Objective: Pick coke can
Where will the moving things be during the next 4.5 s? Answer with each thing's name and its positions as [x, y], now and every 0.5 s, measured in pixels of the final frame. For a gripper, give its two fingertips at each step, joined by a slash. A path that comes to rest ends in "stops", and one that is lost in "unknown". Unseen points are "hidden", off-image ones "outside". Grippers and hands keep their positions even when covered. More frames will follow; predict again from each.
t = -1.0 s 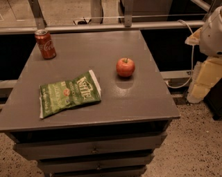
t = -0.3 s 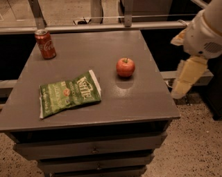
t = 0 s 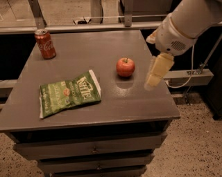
robot gripper: [149, 88]/[148, 77] [123, 77]/[123, 68] [107, 72]/[108, 63] [93, 68]/[95, 59] [73, 63]/[77, 54] [55, 58]/[60, 49] [44, 57]/[50, 48] [38, 56]/[43, 47] [38, 52]/[42, 46] [43, 50]/[46, 44]

